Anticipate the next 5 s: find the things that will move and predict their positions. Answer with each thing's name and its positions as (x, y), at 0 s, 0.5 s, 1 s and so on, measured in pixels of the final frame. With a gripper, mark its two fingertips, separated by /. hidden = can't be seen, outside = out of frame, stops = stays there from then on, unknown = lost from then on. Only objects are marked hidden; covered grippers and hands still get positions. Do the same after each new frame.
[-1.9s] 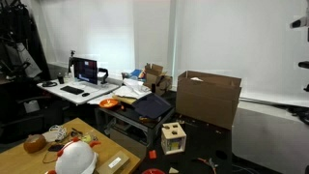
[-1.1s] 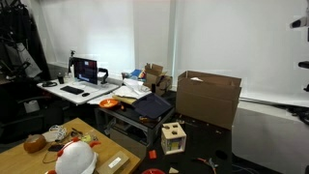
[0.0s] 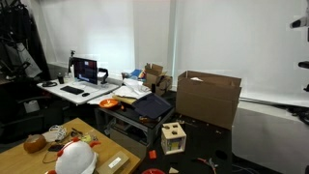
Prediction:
gripper: outside outside (293, 72)/(297, 78) (253, 79)/(256, 83) (224, 87)/(227, 92) (198, 95)/(199, 101) (179, 110)/(173, 116) (170, 125)/(162, 133) (164, 135)/(152, 143) (162, 143)/(148, 152) (162, 149)/(146, 157)

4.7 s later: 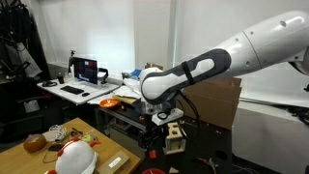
gripper: (163, 147)/(148, 155) (161, 149)/(144, 156) (157, 149)/(141, 155) (166, 142)/(152, 148) (178, 133)/(170, 140) (185, 135)/(181, 142) (197, 147)/(193, 155) (207, 157)/(200, 164) (211, 157)/(201, 162) (207, 158)/(196, 162) (206, 155)/(195, 159)

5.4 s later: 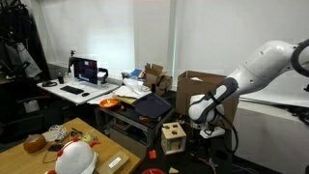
gripper: (206, 156)/(195, 159) (206, 156)/(195, 159) (207, 156)/(195, 160) (208, 151)/(199, 157) (203, 151)/(197, 159) (204, 151)/(199, 160) (201, 152)/(198, 160) (199, 154)/(197, 161) (198, 158)/(197, 160) (198, 158)/(197, 160) (202, 154)/(201, 156)

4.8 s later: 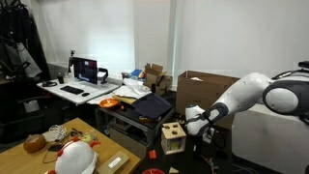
orange-handled pliers: (208, 163) (211, 158) (217, 157) (217, 156) (213, 156) (209, 157) (208, 158) (207, 159) (199, 160) (195, 165) (192, 171)
gripper: (200, 156)/(199, 158) (203, 150)/(202, 152) (207, 149)/(207, 151) (210, 149)/(210, 152) (205, 147)/(205, 149) (197, 150)/(198, 153) (195, 154)/(196, 158) (194, 156)/(196, 159) (185, 157)/(187, 160) (180, 159)/(182, 162) (179, 169)/(181, 172)

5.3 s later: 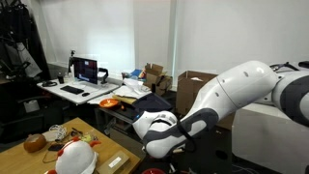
gripper: (179, 172)/outside outside outside outside outside outside outside outside outside (175, 164)/outside (165, 152)/(161, 161)

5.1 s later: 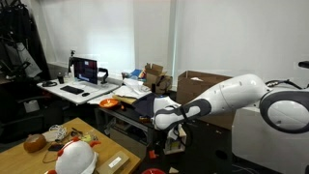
gripper: (164, 148)/(159, 158) (165, 141)/(158, 148) (173, 145)/(166, 153) (184, 147)/(178, 156) (190, 147)/(181, 154) (189, 139)/(176, 140) (193, 135)/(179, 135) (187, 156)/(171, 155) (186, 167)/(169, 163) (183, 156)/(167, 151) (183, 157)/(167, 152)

